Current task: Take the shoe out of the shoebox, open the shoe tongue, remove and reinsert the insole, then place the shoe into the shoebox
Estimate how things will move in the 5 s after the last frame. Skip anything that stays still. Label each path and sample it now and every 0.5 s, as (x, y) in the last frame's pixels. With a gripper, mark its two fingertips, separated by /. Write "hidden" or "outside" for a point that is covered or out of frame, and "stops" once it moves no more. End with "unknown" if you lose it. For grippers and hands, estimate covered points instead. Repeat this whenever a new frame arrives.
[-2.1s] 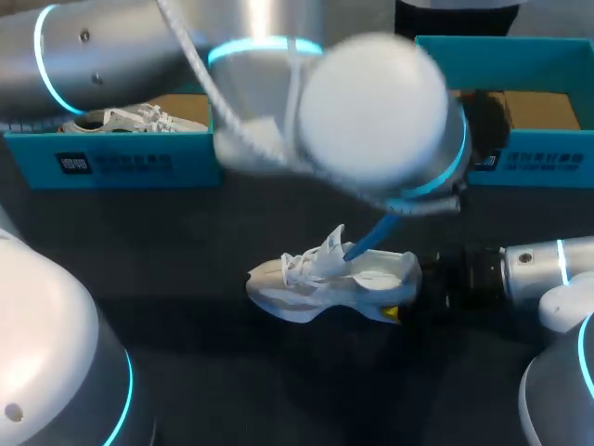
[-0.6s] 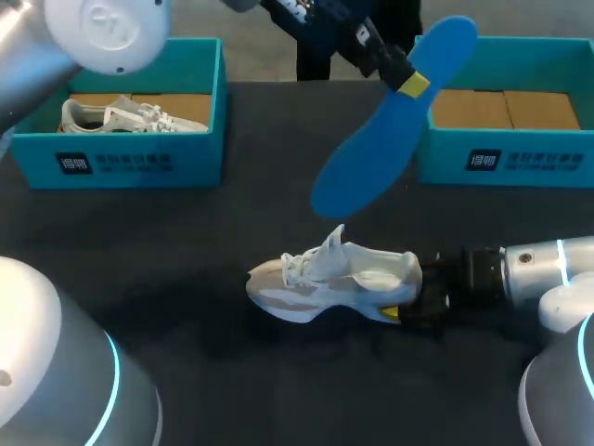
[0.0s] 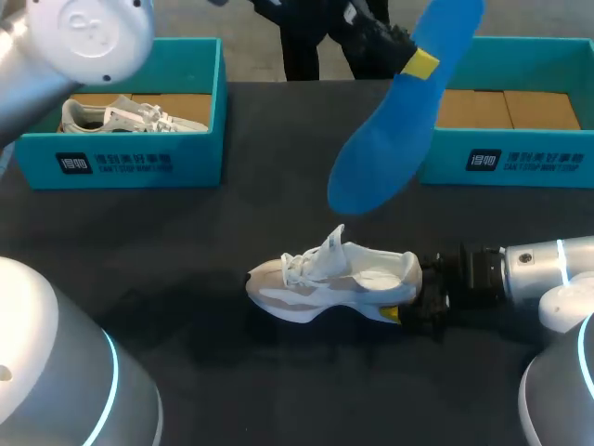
blue and black insole: (404, 102) (422, 82) (443, 71) (459, 60) (460, 62) (445, 71) (430, 74) (427, 74) stops
robot's left gripper: (431, 67)/(432, 68) (443, 38)/(444, 39) outside outside outside outside outside stops
robot's right gripper: (380, 310)/(384, 274) (380, 310)/(384, 274) (380, 310)/(384, 274) (380, 310)/(384, 274) (380, 310)/(384, 274) (380, 310)/(384, 274) (380, 310)/(384, 274) (386, 308)/(390, 269) (404, 310)/(407, 271) (419, 298)/(423, 257) (420, 284)/(423, 242)

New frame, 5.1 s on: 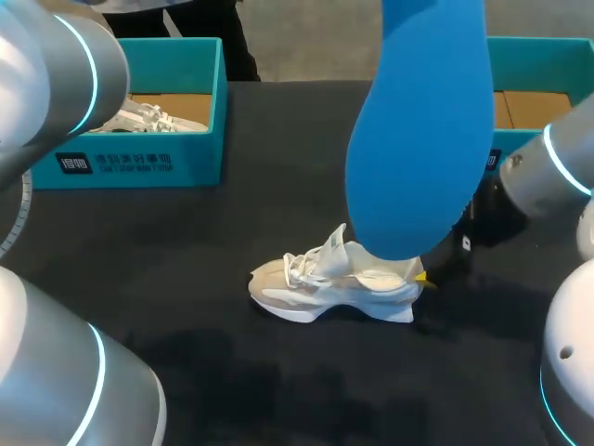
white and beige sneaker: (339, 282) (339, 282) (339, 282) (339, 282) (339, 282) (339, 282) (339, 282) (339, 282) (337, 278) (335, 273) (330, 262)
robot's right gripper: (418, 280)/(421, 239) (404, 277)/(407, 234) (396, 286)/(399, 242) (391, 291)/(394, 246) (385, 273)/(387, 229) (373, 264)/(373, 221) (358, 268)/(358, 228) (357, 271)/(357, 245) (359, 270)/(359, 257) (358, 263)/(358, 262) (359, 246)/(359, 245)

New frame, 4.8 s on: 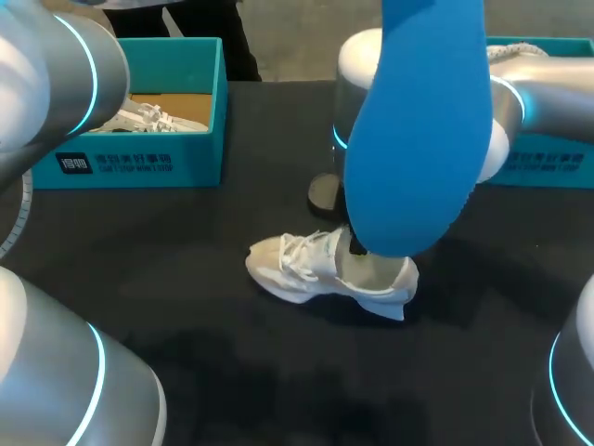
white and beige sneaker: (334, 270) (325, 249) (322, 250) (325, 256) (329, 263) (335, 271) stops
robot's right gripper: (359, 254)/(359, 253) (354, 238)/(355, 237) (346, 249)/(348, 248) (343, 260)/(345, 260) (351, 273)/(352, 273) (356, 281)/(357, 281) (350, 284)/(359, 284) (331, 273)/(375, 271) (334, 262)/(384, 258) (355, 258)/(404, 256) (385, 260)/(432, 260)

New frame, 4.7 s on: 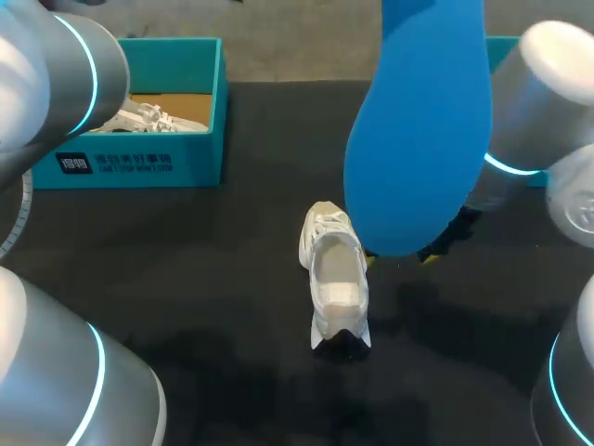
blue and black insole: (424, 71) (424, 71) (424, 71) (424, 71) (424, 71) (424, 71) (424, 71) (424, 71) (400, 23) (372, 7) (342, 20)
robot's right gripper: (368, 260)/(416, 258) (393, 259)/(438, 260) (400, 261)/(443, 263) (397, 254)/(439, 259) (416, 223)/(449, 241) (429, 222)/(454, 246) (426, 210)/(447, 237) stops

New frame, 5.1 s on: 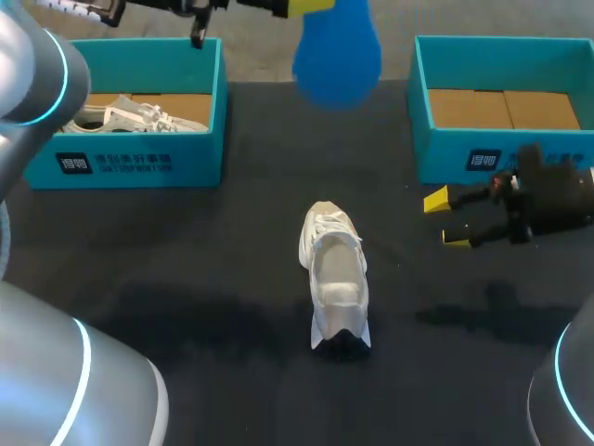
blue and black insole: (336, 22) (331, 24) (320, 61) (307, 106) (305, 131) (306, 165) (301, 195) (299, 191) stops
robot's left gripper: outside outside (307, 51)/(306, 55) (307, 117)/(306, 120) (306, 132)/(305, 136) (296, 173)/(296, 176) (297, 211)/(297, 212) (294, 216)/(294, 217) (285, 216)/(285, 217) (292, 211)/(292, 212) (292, 209)/(292, 210)
robot's right gripper: (425, 209)/(443, 236) (425, 209)/(442, 236) (425, 209)/(442, 236) (425, 209)/(443, 236) (426, 209)/(443, 236) (426, 209)/(443, 236) (426, 209)/(443, 236) (426, 209)/(443, 236) (426, 209)/(443, 236) (425, 209)/(443, 236) (420, 188)/(436, 219)

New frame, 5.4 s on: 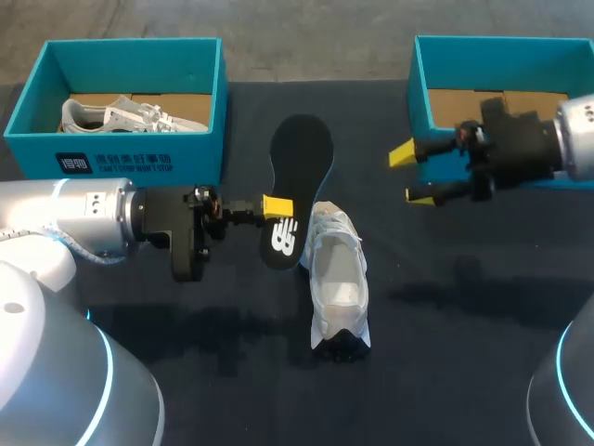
blue and black insole: (297, 190) (297, 190) (297, 190) (297, 190) (297, 190) (297, 188) (296, 188) (297, 188) (307, 193) (320, 205) (324, 218)
robot's left gripper: (292, 209)/(292, 210) (292, 209)/(292, 210) (292, 209)/(292, 210) (292, 209)/(292, 210) (292, 209)/(292, 210) (292, 209)/(292, 210) (292, 209)/(292, 210) (291, 201)/(292, 212) (272, 184)/(272, 208) (238, 149)/(225, 175) (241, 122)/(209, 147)
robot's right gripper: (390, 162)/(405, 194) (366, 153)/(381, 185) (343, 141)/(360, 179) (315, 133)/(331, 171) (310, 142)/(318, 159) (310, 144)/(315, 155) (311, 147)/(311, 149) (310, 150)/(311, 152) (320, 158)/(321, 160) (333, 171)/(333, 172) (336, 185)/(337, 186)

